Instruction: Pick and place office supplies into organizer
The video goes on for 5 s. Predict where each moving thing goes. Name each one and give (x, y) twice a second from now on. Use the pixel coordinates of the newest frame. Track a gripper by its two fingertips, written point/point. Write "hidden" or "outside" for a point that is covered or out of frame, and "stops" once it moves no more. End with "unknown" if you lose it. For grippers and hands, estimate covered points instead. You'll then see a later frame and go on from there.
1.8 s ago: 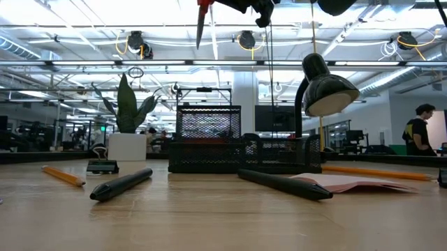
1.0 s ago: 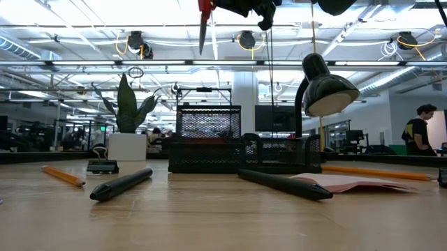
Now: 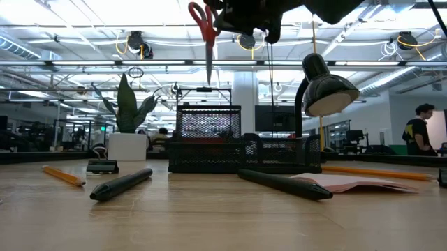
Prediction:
red-handled scissors: (208, 38) (213, 45) (215, 52) (216, 61) (216, 67) (217, 72) (215, 83) (214, 86) (218, 91) stops
black robot gripper: (213, 22)/(217, 24) (217, 27)/(220, 30) (219, 34)/(223, 37) (218, 41)/(222, 44) (218, 47)/(222, 50) (220, 52)/(223, 54) (218, 63)/(222, 65) (217, 64)/(221, 67) (221, 68)/(225, 71) stops

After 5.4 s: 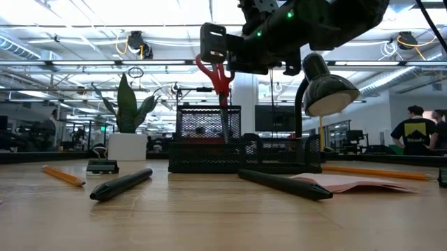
red-handled scissors: (220, 87) (220, 86) (220, 86) (220, 85) (219, 82) (218, 81) (218, 81) (217, 81) (217, 83) (216, 91) (215, 101)
black robot gripper: (225, 65)/(228, 68) (225, 63)/(228, 66) (225, 63)/(228, 66) (224, 63)/(228, 65) (223, 60)/(227, 63) (223, 59)/(226, 61) (222, 59)/(225, 62) (220, 59)/(224, 62) (219, 61)/(223, 64) (218, 69)/(222, 72) (217, 80)/(220, 83)

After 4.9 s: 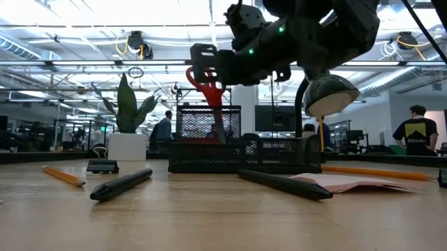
red-handled scissors: (214, 100) (218, 105) (218, 108) (217, 112) (215, 113) (205, 113) (194, 112) stops
black robot gripper: (216, 79)/(219, 82) (219, 84)/(223, 86) (220, 86)/(223, 89) (221, 89)/(224, 92) (219, 89)/(225, 92) (213, 86)/(226, 91) (208, 83)/(228, 89) (210, 65)/(231, 73) (213, 38)/(233, 48) (232, 0)/(250, 0) outside

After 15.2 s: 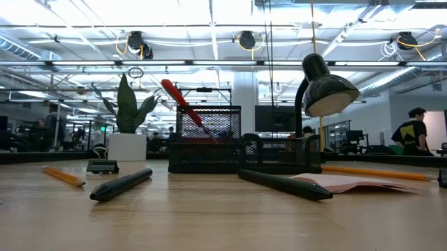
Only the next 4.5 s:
black robot gripper: outside outside outside outside outside outside outside (350, 55)/(353, 58) (355, 63)/(360, 67) (357, 70)/(361, 74)

